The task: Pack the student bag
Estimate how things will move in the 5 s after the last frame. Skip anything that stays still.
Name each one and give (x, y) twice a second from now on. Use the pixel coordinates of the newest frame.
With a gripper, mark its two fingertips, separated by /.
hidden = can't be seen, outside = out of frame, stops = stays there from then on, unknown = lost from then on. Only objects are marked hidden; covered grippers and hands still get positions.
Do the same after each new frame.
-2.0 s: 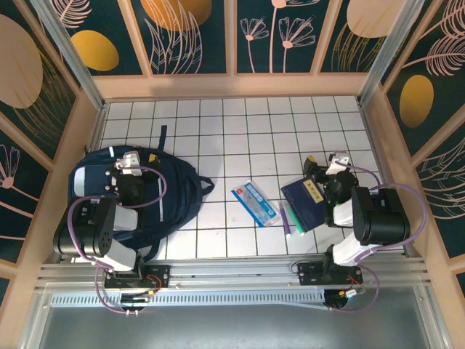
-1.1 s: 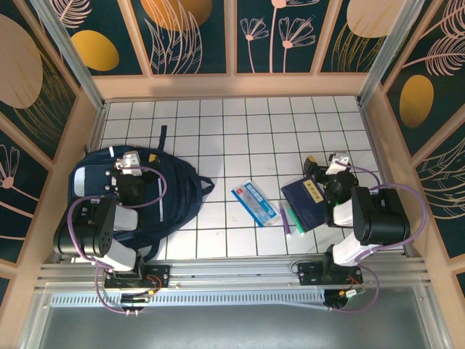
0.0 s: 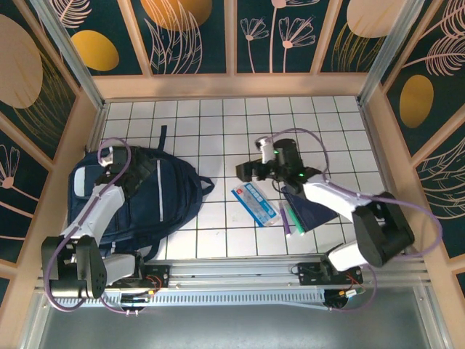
navy blue backpack: (133, 199) (133, 199) (147, 190) (161, 181) (164, 177) (181, 164) (195, 150) (194, 147) (190, 143) (191, 145) (193, 151)
robot's left gripper: (126, 183)/(144, 164) (126, 208)/(144, 188) (117, 196)/(136, 177) (142, 144)/(163, 131) (128, 191)/(150, 175) (141, 194)/(160, 178) (150, 147)/(169, 133) (191, 147)/(213, 153) (201, 159)/(214, 168) (197, 143)/(197, 143) (200, 152)/(200, 152)
robot's right gripper: (237, 168)/(256, 162) (182, 193)/(196, 186) (215, 184)/(216, 184) (196, 210)/(207, 202) (198, 171)/(213, 170) (213, 164)/(213, 164) (236, 145)/(237, 145) (245, 142)/(253, 145) (269, 149)/(280, 152) (255, 155)/(264, 150) (244, 161)/(250, 152)

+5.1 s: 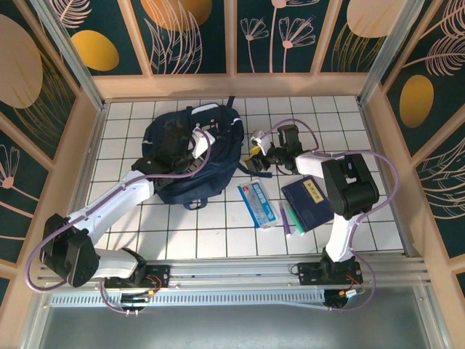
robot's left gripper: (199, 150)/(199, 150) (201, 153)/(201, 153) (193, 145)/(193, 145) (198, 148)/(198, 148) (201, 149)/(201, 149) (206, 152)/(206, 152) (209, 149)/(209, 149) (213, 146)/(213, 146) (216, 146)/(216, 146) (205, 138)/(215, 137) (208, 181)/(219, 178)
robot's right gripper: (244, 161)/(250, 152) (241, 154)/(241, 152) (243, 156)/(243, 156) (232, 171)/(232, 171) (223, 180)/(223, 180) (209, 193)/(209, 190) (213, 197)/(220, 189) (232, 167)/(243, 172) (231, 163)/(240, 170) (227, 157)/(227, 157) (216, 155)/(216, 155)

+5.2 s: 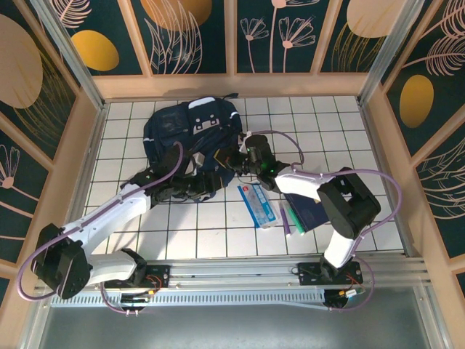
navy blue backpack: (193, 148) (193, 148) (192, 148) (192, 148) (192, 148) (193, 148) (194, 148) (195, 148) (201, 145) (207, 148) (211, 149)
robot's left gripper: (210, 190)/(221, 186) (207, 171)/(215, 170) (212, 177)/(220, 175) (205, 174)/(217, 172) (203, 174)/(217, 172) (205, 175)/(214, 174) (211, 172)/(211, 172) (201, 181)/(202, 181) (181, 182)/(181, 182) (184, 189)/(184, 189) (202, 182)/(202, 182)
robot's right gripper: (215, 156)/(215, 156) (213, 160)/(214, 160) (212, 157)/(212, 157) (212, 157)/(212, 157) (212, 157)/(212, 157) (212, 157)/(212, 157) (211, 154)/(211, 154) (222, 157)/(223, 157) (232, 154)/(233, 154) (238, 150)/(245, 155) (223, 162)/(225, 166)

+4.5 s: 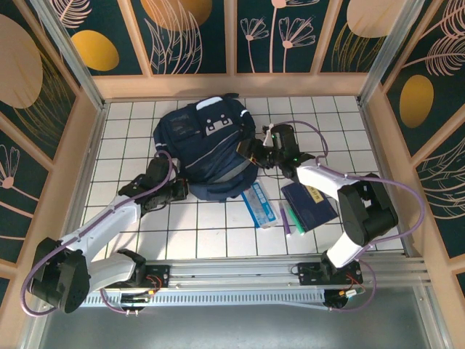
navy blue backpack: (207, 148) (211, 149) (213, 151) (212, 155) (216, 156) (216, 156) (216, 153) (215, 145) (211, 147) stops
robot's left gripper: (185, 189)/(185, 189) (202, 182)/(202, 182) (170, 184)/(171, 184) (157, 170)/(163, 168) (173, 141)/(188, 150) (188, 140)/(199, 152) (197, 142)/(203, 150) (201, 131)/(201, 131) (205, 141)/(205, 141) (209, 146)/(210, 146) (206, 144)/(206, 144)
robot's right gripper: (238, 149)/(245, 155) (223, 163)/(225, 165) (227, 151)/(228, 152) (220, 144)/(221, 145) (219, 140)/(220, 141) (219, 140)/(220, 141) (217, 139)/(218, 141) (230, 146)/(235, 152) (234, 152)/(240, 161) (228, 160)/(231, 163) (218, 152)/(218, 152)

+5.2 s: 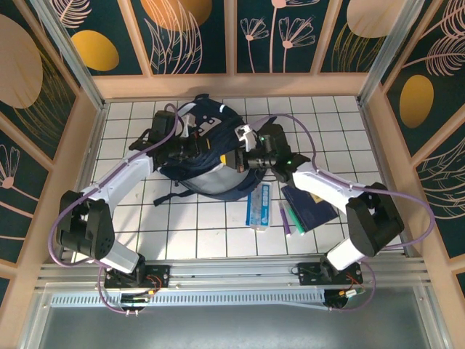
navy blue backpack: (211, 150) (206, 150) (199, 152) (198, 151) (195, 151) (195, 151) (195, 151) (195, 153) (195, 155) (196, 156) (204, 159)
robot's left gripper: (207, 145)/(207, 145) (207, 141)/(207, 141) (202, 140)/(202, 140) stops
robot's right gripper: (222, 159)/(222, 159) (232, 147)/(242, 147) (221, 164)/(232, 171) (215, 158)/(226, 166) (208, 162)/(220, 168) (207, 162)/(219, 167) (207, 165)/(219, 169) (228, 164)/(229, 164) (229, 142)/(237, 142) (221, 144)/(231, 147) (221, 146)/(221, 146)

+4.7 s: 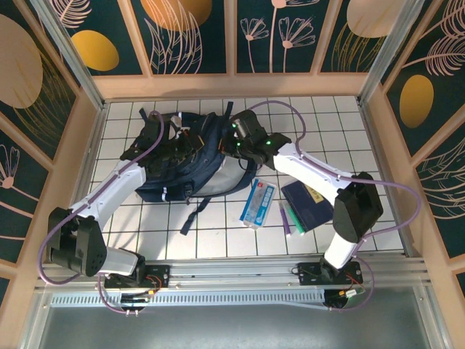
navy blue backpack: (196, 157) (209, 160) (209, 154) (195, 148) (193, 149) (197, 152) (204, 157) (202, 155) (199, 151) stops
robot's left gripper: (201, 144)/(201, 144) (204, 139)/(204, 139) (199, 137)/(199, 137) (189, 134)/(189, 134) (191, 137)/(191, 137) (193, 136)/(193, 136) (202, 139)/(202, 139) (198, 135)/(198, 135) (197, 135)/(198, 135) (198, 138)/(199, 138) (192, 127)/(214, 137)
robot's right gripper: (224, 146)/(224, 146) (216, 146)/(217, 146) (224, 154)/(226, 155) (206, 152)/(217, 156) (208, 150)/(216, 154) (209, 154)/(209, 154) (208, 162)/(208, 162) (218, 169)/(222, 165) (235, 142)/(251, 150) (231, 134)/(237, 146) (226, 132)/(226, 132)

